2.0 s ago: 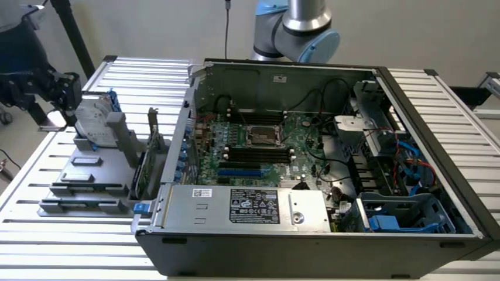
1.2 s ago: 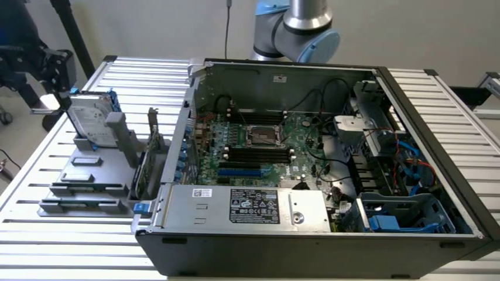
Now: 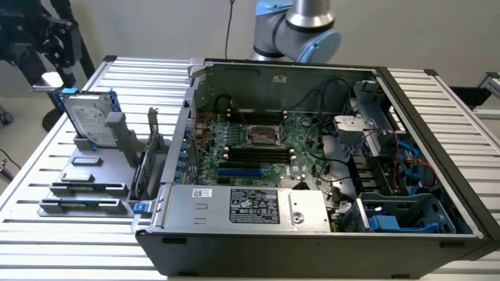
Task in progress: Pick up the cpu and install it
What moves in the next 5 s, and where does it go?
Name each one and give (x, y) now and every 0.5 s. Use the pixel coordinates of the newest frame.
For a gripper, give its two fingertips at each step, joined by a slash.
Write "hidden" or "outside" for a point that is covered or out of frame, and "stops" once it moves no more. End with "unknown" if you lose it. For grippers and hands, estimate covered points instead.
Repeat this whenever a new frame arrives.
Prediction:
silver square CPU: (49, 81) (61, 77) (74, 75) (87, 74) (104, 75) (119, 75) (133, 75) (148, 75) (163, 75) (178, 75) (193, 74)
gripper: (69, 85)/(40, 84) (81, 80)/(51, 79) (94, 78)/(64, 77) (107, 78)/(77, 76) (122, 77)/(92, 76) (136, 77)/(107, 76) (151, 77)/(121, 76) (165, 78)/(135, 77) (179, 78)/(150, 77) (194, 79)/(165, 78) (208, 78)/(180, 77)

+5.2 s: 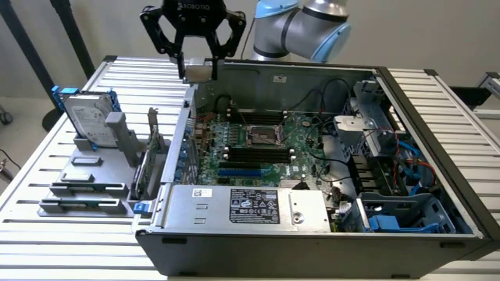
silver square CPU: (198, 74) (210, 75) (222, 75) (234, 76) (246, 78) (257, 81) (262, 83) (265, 86) (267, 89) stops
gripper: (213, 78)/(185, 77) (223, 77)/(196, 76) (234, 77)/(208, 76) (246, 79)/(222, 78) (258, 82)/(234, 81) (269, 84)/(245, 84) (273, 87)/(250, 86) (275, 90)/(253, 89) (277, 93)/(255, 92) stops

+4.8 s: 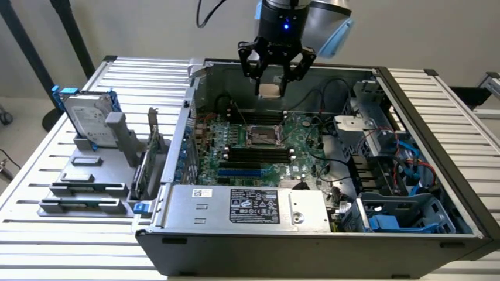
silver square CPU: (270, 91) (270, 91) (270, 91) (270, 91) (269, 92) (269, 93) (269, 94) (268, 96) (267, 98) (267, 101) (267, 104)
gripper: (279, 95)/(258, 93) (279, 95)/(258, 93) (279, 95)/(258, 93) (279, 95)/(258, 93) (279, 95)/(257, 94) (279, 96)/(257, 94) (278, 98)/(257, 94) (278, 100)/(257, 95) (278, 103)/(258, 97) (277, 106)/(258, 99) (277, 109)/(258, 101)

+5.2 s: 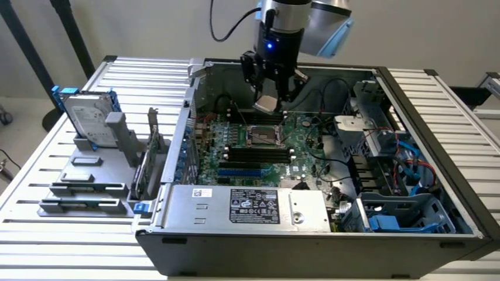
silver square CPU: (266, 105) (266, 107) (266, 110) (266, 112) (266, 115) (266, 117) (266, 119) (266, 122) (266, 123) stops
gripper: (277, 110)/(259, 102) (276, 113)/(259, 104) (275, 116)/(260, 106) (275, 119)/(260, 108) (274, 122)/(261, 110) (273, 124)/(262, 112) (272, 127)/(263, 114) (271, 129)/(263, 116) (271, 131)/(264, 118) stops

